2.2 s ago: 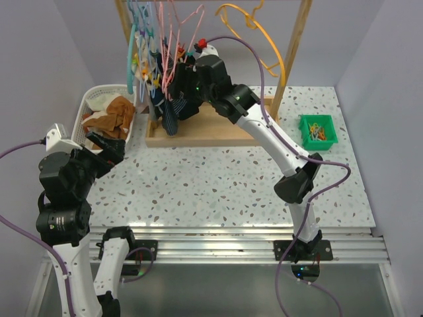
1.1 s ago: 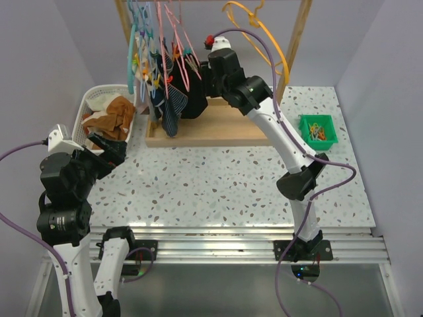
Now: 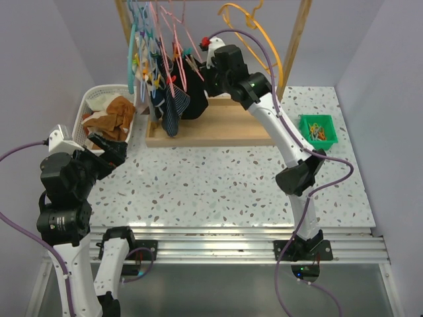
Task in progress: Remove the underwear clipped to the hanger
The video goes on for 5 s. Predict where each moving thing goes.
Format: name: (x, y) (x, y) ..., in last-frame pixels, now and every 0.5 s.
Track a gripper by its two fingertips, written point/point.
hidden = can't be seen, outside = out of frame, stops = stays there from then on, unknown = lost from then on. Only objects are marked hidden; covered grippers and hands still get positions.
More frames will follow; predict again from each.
pink wire hanger: (184, 41) (200, 45) (220, 55) (235, 58) (234, 43) (241, 57) (245, 108) (250, 139) (250, 142) (256, 131) (258, 131)
black underwear: (192, 87) (202, 92) (217, 102) (236, 109) (223, 81) (224, 86) (221, 138) (217, 160) (214, 157) (223, 151) (223, 152)
beige clothespin: (192, 64) (207, 67) (226, 76) (236, 81) (228, 53) (228, 62) (229, 114) (232, 145) (232, 148) (235, 133) (229, 130)
teal clothespin: (187, 52) (201, 55) (219, 65) (229, 68) (223, 41) (218, 46) (214, 101) (220, 137) (222, 142) (231, 131) (228, 128)
yellow plastic hanger: (253, 41) (255, 38) (256, 35) (255, 44) (256, 39) (262, 49) (257, 52) (251, 50) (255, 43) (247, 40) (241, 37)
robot's left gripper: (104, 157)/(125, 143) (106, 156)/(125, 142) (114, 148)/(133, 136) (129, 143)/(148, 136) (128, 143)/(147, 135) (130, 141)/(149, 134) (137, 135)/(155, 130) (147, 148)/(163, 142) (148, 147)/(163, 141) (165, 156)/(179, 153) (193, 166)/(209, 163)
robot's right gripper: (206, 86)/(206, 85) (223, 70)/(223, 70) (239, 94)/(239, 93) (260, 104)/(261, 104) (246, 84)/(247, 84) (258, 92)/(258, 91) (274, 137)/(275, 137) (275, 185)/(275, 185) (270, 175)/(270, 175) (272, 164)/(273, 164) (277, 167)/(277, 167)

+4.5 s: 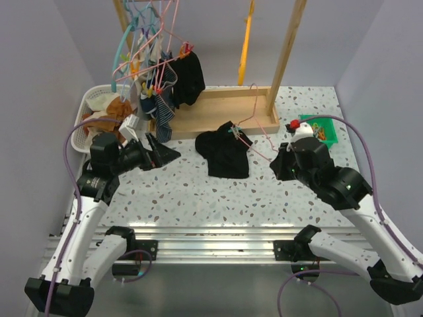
pink wire hanger: (256, 131) (258, 131) (251, 145) (251, 148) (251, 149) (251, 149) (251, 149) (251, 149) (252, 148) (253, 146) (245, 144)
beige clothespin: (235, 132) (229, 130) (220, 145) (219, 149) (218, 150) (217, 150) (217, 150) (219, 150) (221, 150) (213, 162) (202, 190)
teal clothespin: (232, 130) (227, 128) (219, 139) (219, 143) (219, 144) (219, 144) (219, 144) (220, 144) (223, 144) (225, 141) (215, 141)
robot's left gripper: (166, 156)/(179, 153) (194, 166)/(209, 163) (199, 152)/(218, 144) (203, 155)/(218, 143) (206, 166)/(216, 153) (210, 159)/(216, 147) (209, 153)/(214, 142) (214, 148)/(215, 147) (216, 147)/(216, 147) (206, 158)/(206, 158) (197, 189)/(200, 187)
robot's right gripper: (272, 164)/(273, 164) (277, 167)/(277, 167) (273, 177)/(274, 177) (272, 184)/(272, 184) (271, 183)/(271, 183) (271, 183)/(271, 183) (271, 184)/(271, 184) (271, 184)/(272, 184) (272, 182)/(272, 182) (272, 179)/(272, 179) (269, 178)/(269, 178)

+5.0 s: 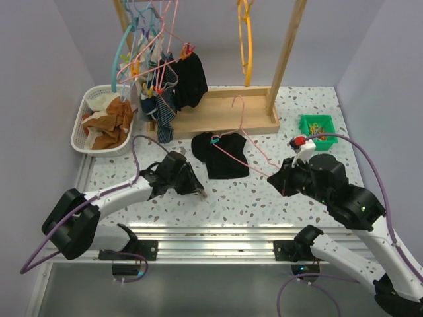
pink wire hanger: (245, 144) (235, 151) (230, 150) (228, 149) (225, 150) (225, 150) (224, 151) (228, 151) (239, 130) (253, 65) (231, 46)
black underwear: (221, 155) (221, 157) (217, 159) (217, 159) stops
teal clothespin: (215, 141) (205, 151) hidden hidden hidden hidden hidden hidden (184, 171) (188, 181) (188, 180)
yellow plastic hanger: (246, 41) (254, 41) (254, 40) (250, 40) (255, 38) (254, 37) (252, 39) (255, 37) (255, 37) (252, 39) (255, 35)
robot's left gripper: (197, 189)/(202, 187) (193, 168)/(212, 160) (190, 156)/(208, 149) (190, 154)/(205, 150) (182, 156)/(196, 151) (182, 157)/(196, 152) (188, 157)/(191, 156) (189, 154)/(189, 154) (180, 177)/(180, 177) (185, 181)/(186, 181) (185, 179)/(185, 178)
robot's right gripper: (269, 178)/(269, 178) (263, 181)/(263, 181) (258, 182)/(259, 182) (256, 180)/(257, 180) (253, 181)/(253, 181) (252, 181)/(252, 181) (251, 182)/(252, 181) (257, 181)/(257, 181) (267, 171)/(267, 171) (273, 112)/(273, 112) (248, 84)/(249, 84)

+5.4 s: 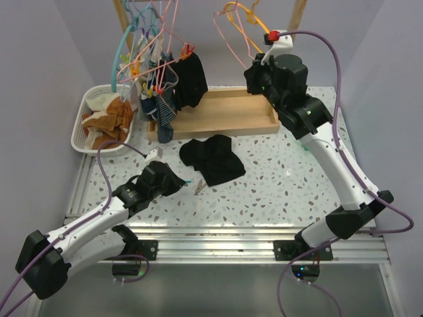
pink wire hanger: (235, 32) (251, 37) (266, 41) (275, 43) (282, 45) stops
teal clothespin: (186, 182) (185, 181) (185, 181) (185, 182) (185, 184) (190, 191) stops
yellow plastic hanger: (254, 37) (261, 35) (271, 36) (281, 38) (290, 40) stops
robot's left gripper: (183, 182)/(183, 182) (182, 181)/(182, 181) (181, 182)/(182, 182) (181, 180)/(182, 179) (178, 180)/(186, 177) (181, 182)/(191, 179) (198, 170)/(208, 171) (197, 175)/(207, 179) (180, 169)/(194, 169) (210, 149)/(226, 154) (214, 154)/(218, 155)
robot's right gripper: (247, 71)/(248, 71) (253, 82)/(254, 82) (283, 81)/(284, 82) (269, 83)/(278, 85) (249, 135)/(268, 131) (246, 183)/(264, 179) (247, 184)/(267, 181) (246, 189)/(265, 186) (223, 180)/(241, 176) (239, 188)/(259, 185) (247, 190)/(268, 188)

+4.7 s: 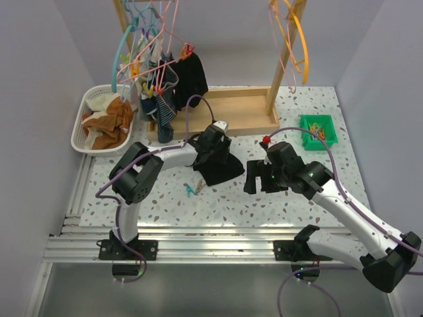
black underwear: (213, 160) (207, 156) (192, 162) (171, 172) (148, 178) (142, 181) (138, 183) (138, 184) (139, 185) (146, 182) (155, 176)
beige clothespin: (200, 187) (199, 188) (197, 190) (197, 190) (197, 190) (197, 190) (198, 190) (200, 192) (207, 194) (250, 184) (309, 147)
robot's left gripper: (209, 153)/(224, 157) (213, 157)/(214, 157) (203, 137)/(204, 137) (145, 162)/(146, 162) (138, 169)/(138, 169) (132, 172)/(132, 172) (130, 174)/(130, 173) (130, 176)/(130, 175) (130, 176)/(130, 176) (136, 173)/(137, 172) (148, 167)/(149, 167)
robot's right gripper: (245, 189)/(266, 187) (247, 190)/(267, 188) (243, 192)/(263, 189) (225, 194)/(244, 189) (193, 180)/(213, 177) (194, 180)/(212, 182) (196, 186)/(209, 188) (194, 191)/(209, 194) (200, 194)/(204, 194) (248, 187)/(252, 188) (311, 144)/(315, 147)

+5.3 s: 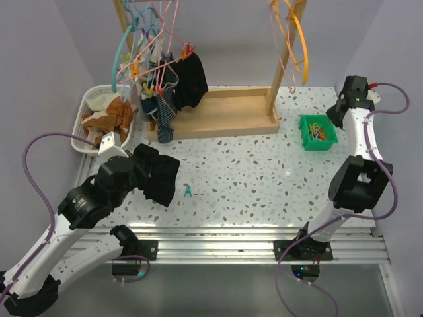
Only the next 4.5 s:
black underwear: (157, 174) (155, 174) (154, 177) (149, 180) (145, 184) (142, 184) (144, 183) (152, 180) (160, 177) (162, 176)
beige clothespin: (330, 121) (318, 131) (318, 131) (318, 131) (318, 131) (318, 131) (318, 131) hidden (318, 131) (318, 131)
teal clothespin: (188, 191) (188, 191) (188, 191) (188, 191) (188, 191) (189, 191) (207, 190) (273, 169) (315, 134) (317, 129)
robot's left gripper: (149, 164)/(149, 164) (147, 164)/(147, 164) (145, 168)/(146, 167) (138, 172)/(139, 172) (134, 175)/(135, 175) (134, 175)/(134, 175) (133, 175)/(134, 174) (143, 170)/(144, 170) (153, 167)/(153, 167) (154, 166)/(155, 166)
robot's right gripper: (331, 119)/(334, 123) (313, 116)/(324, 131) (234, 164)/(253, 166) (189, 185)/(208, 181) (185, 191)/(201, 189) (182, 191)/(194, 189) (198, 192)/(200, 191) (275, 165)/(278, 166) (320, 134)/(322, 136) (313, 111)/(323, 122)

